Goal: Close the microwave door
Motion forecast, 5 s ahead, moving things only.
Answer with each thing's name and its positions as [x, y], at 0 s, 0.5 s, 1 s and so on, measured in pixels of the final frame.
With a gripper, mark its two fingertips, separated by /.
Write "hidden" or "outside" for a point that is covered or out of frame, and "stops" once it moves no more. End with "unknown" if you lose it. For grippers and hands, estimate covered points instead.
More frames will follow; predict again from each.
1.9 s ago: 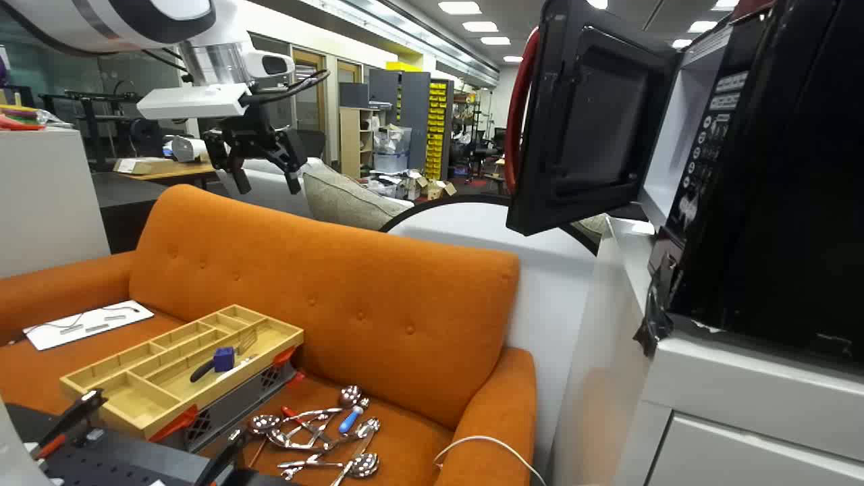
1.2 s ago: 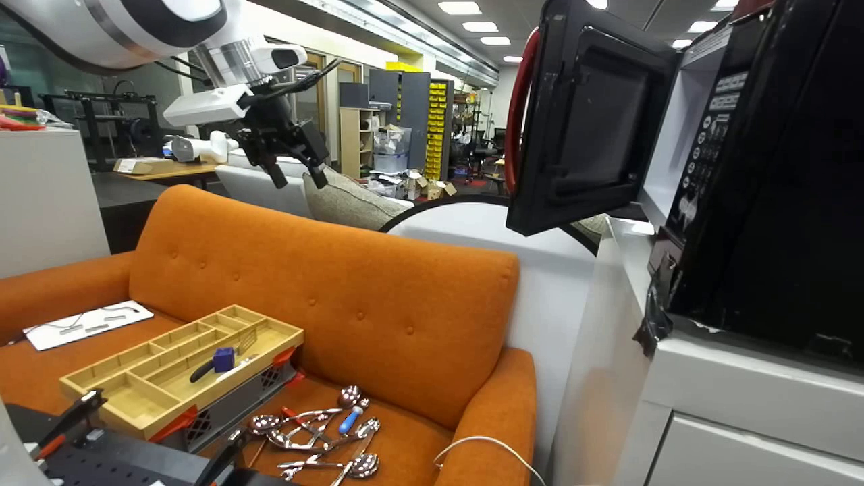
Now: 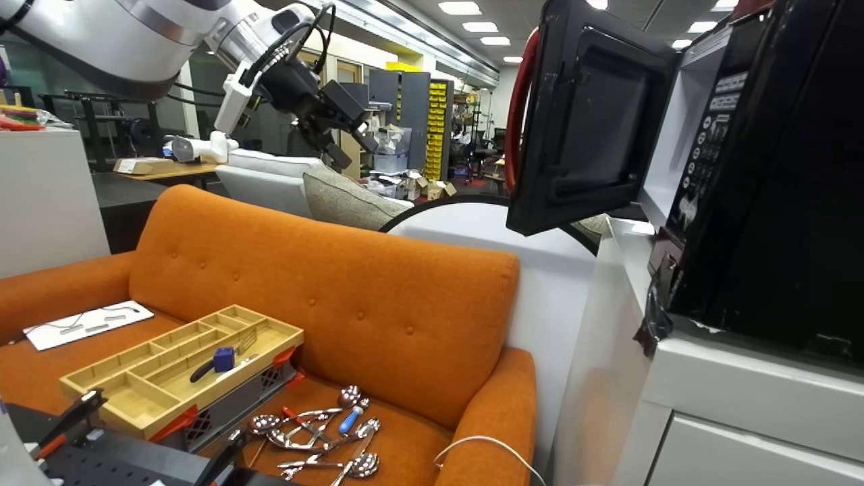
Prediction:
gripper: [373, 149]/[348, 164] [396, 139]/[388, 154] [404, 136]/[407, 152] [395, 133]/[408, 149] [384, 138]/[413, 153] [422, 135]/[452, 147] [436, 120]/[466, 132] [456, 131]/[488, 144] [481, 140]/[514, 153] [488, 130]/[520, 141] [496, 141]/[526, 151]

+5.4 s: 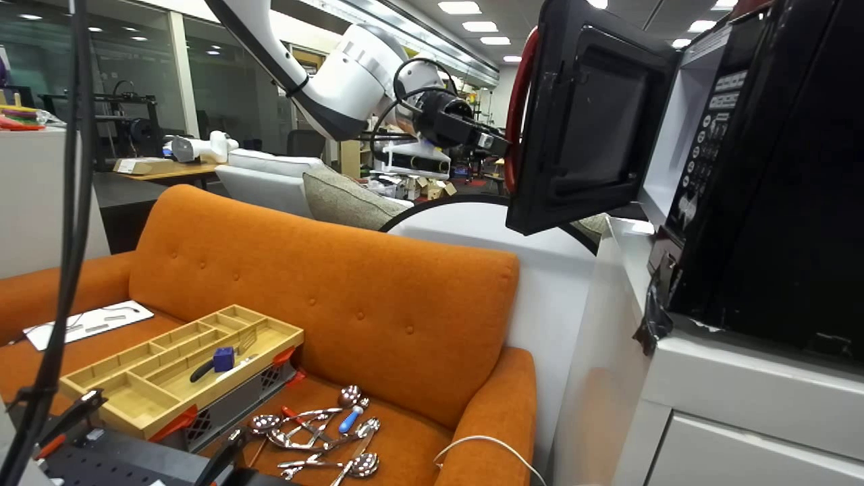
microwave door with red handle: [594, 119] [597, 119] [615, 119] [635, 120] [647, 122] [658, 124] [668, 125] [674, 126] [680, 130] [687, 135] [694, 139]
gripper: [507, 151]/[528, 157] [516, 154]/[527, 156] [539, 158]/[551, 159] [573, 163]/[586, 165] [596, 164]/[611, 165] [619, 153]/[635, 154] [641, 156]/[657, 156] [644, 157]/[662, 157] [663, 159]/[683, 158] [737, 161]/[767, 162] [737, 160]/[766, 160]

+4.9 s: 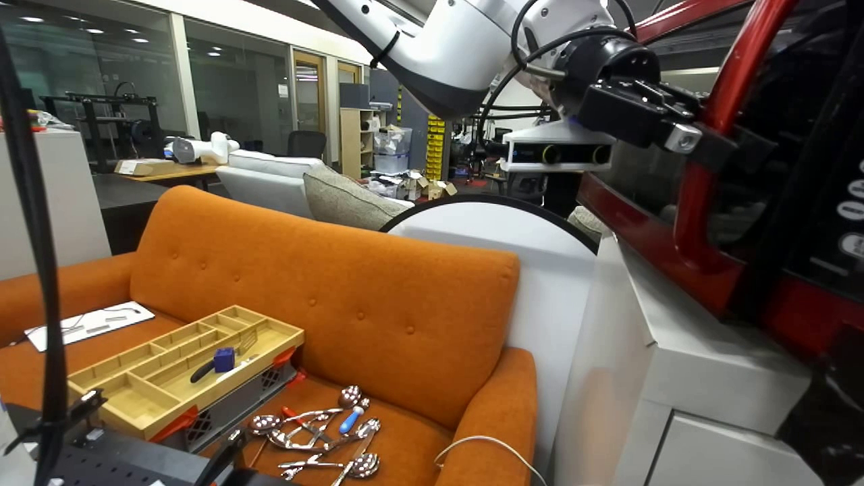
gripper: [737, 161]/[766, 161] [746, 146]/[776, 145] [728, 118]/[790, 120] [728, 119]/[789, 120] [719, 117]/[787, 120] [661, 123]/[738, 128] [648, 141]/[722, 132] [642, 169]/[752, 142] [633, 163]/[749, 135] [627, 121]/[707, 95] [603, 115]/[653, 97]

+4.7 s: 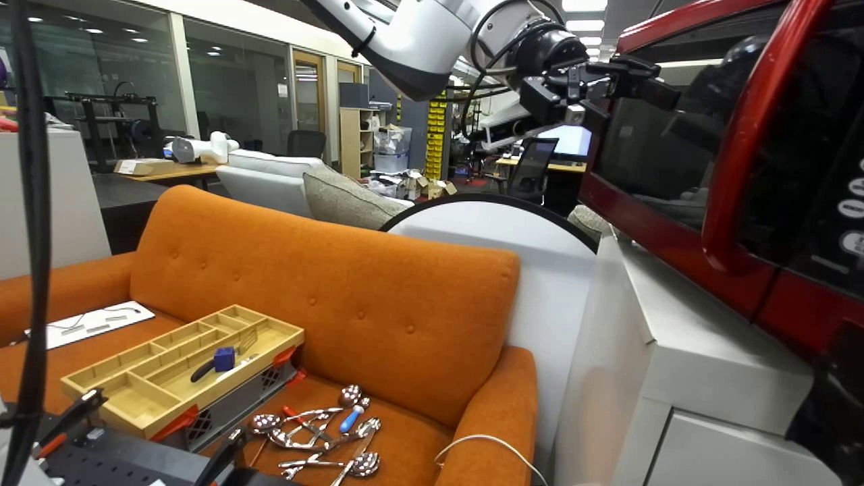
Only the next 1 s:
gripper: [609, 127]/[672, 106] [603, 92]/[640, 77] [586, 132]/[594, 119]

